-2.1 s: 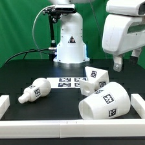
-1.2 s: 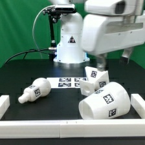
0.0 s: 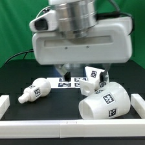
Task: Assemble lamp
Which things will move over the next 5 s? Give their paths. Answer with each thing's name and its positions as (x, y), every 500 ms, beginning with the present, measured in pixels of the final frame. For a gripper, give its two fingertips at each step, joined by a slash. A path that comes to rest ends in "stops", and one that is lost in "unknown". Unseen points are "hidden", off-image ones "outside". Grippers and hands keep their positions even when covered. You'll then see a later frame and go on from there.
gripper: (71, 80)/(101, 80) (69, 82)/(95, 87) (62, 95)/(79, 101) (62, 96)/(78, 101) (54, 101)/(69, 108) (58, 102)/(77, 110) (57, 100)/(75, 108) (53, 101)/(71, 110) (52, 98)/(67, 109) (52, 96)/(65, 106) (56, 95)/(67, 105)

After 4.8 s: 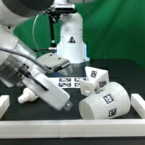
white lamp shade: (106, 101) (106, 101) (106, 101) (106, 101) (106, 101) (106, 101) (105, 103) (85, 98) (75, 82) (64, 75) (53, 77)
gripper: (56, 96)/(68, 106) (55, 95)/(66, 107) (55, 97)/(65, 111) (67, 98)/(78, 113) (78, 99)/(90, 114) (79, 101)/(89, 114) (83, 107)/(85, 109) (64, 101)/(65, 101) (47, 72)/(48, 73) (45, 72)/(46, 72) (34, 73)/(36, 74)

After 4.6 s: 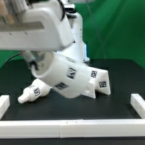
white lamp shade: (62, 74) (51, 78) (40, 82) (35, 89) (34, 98) (37, 101) stops
gripper: (36, 68)/(38, 68) (35, 74)/(37, 74) (26, 67)/(28, 67) (16, 69)/(18, 69) (19, 82)/(21, 82) (21, 85)/(23, 85) (13, 81)/(30, 85) (17, 63)/(45, 65) (45, 63)/(73, 63) (60, 65)/(84, 65) (59, 66)/(82, 67)

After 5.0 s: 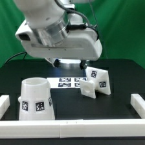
white lamp shade: (37, 102) (37, 102) (37, 102) (37, 102) (37, 102) (37, 102) (31, 104) (19, 103) stops
white lamp base: (95, 82) (95, 82) (95, 82) (95, 82) (95, 82) (95, 82) (95, 82) (95, 82) (94, 80) (93, 78) (92, 78)
gripper: (59, 66)/(82, 67) (64, 68)/(84, 74) (69, 70)/(86, 76) (74, 68)/(92, 75) (76, 74)/(94, 80) (76, 74)/(93, 81) (74, 71)/(92, 78) (73, 73)/(91, 80) (79, 75)/(97, 83) (78, 75)/(96, 83) (79, 74)/(97, 81)

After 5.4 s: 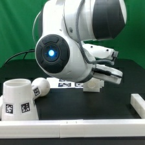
white lamp base: (92, 78) (92, 78) (93, 78) (93, 78) (93, 78) (94, 78) (94, 78) (94, 77) (94, 77) (93, 66) (95, 70)
gripper: (82, 70)/(103, 75) (84, 72)/(107, 72) (86, 73)/(108, 72) (84, 78)/(105, 77) (86, 80)/(107, 79) (87, 83)/(108, 82) (89, 82)/(107, 82) (91, 82)/(105, 82) (91, 81)/(105, 81) (90, 66)/(106, 65) (91, 67)/(108, 65)

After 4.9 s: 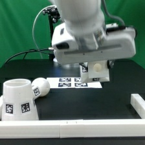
white lamp base: (95, 69) (95, 73) (104, 81) (113, 88) (104, 96) (105, 102) (116, 108) (127, 112) (125, 112) (124, 112) (126, 113)
gripper: (91, 69)/(108, 67) (90, 67)/(108, 65) (99, 73)/(120, 70) (110, 81)/(131, 77) (101, 86)/(121, 84) (101, 89)/(122, 86) (109, 100)/(129, 97) (123, 103)/(143, 99) (121, 104)/(144, 99) (118, 105)/outside (119, 108)/outside

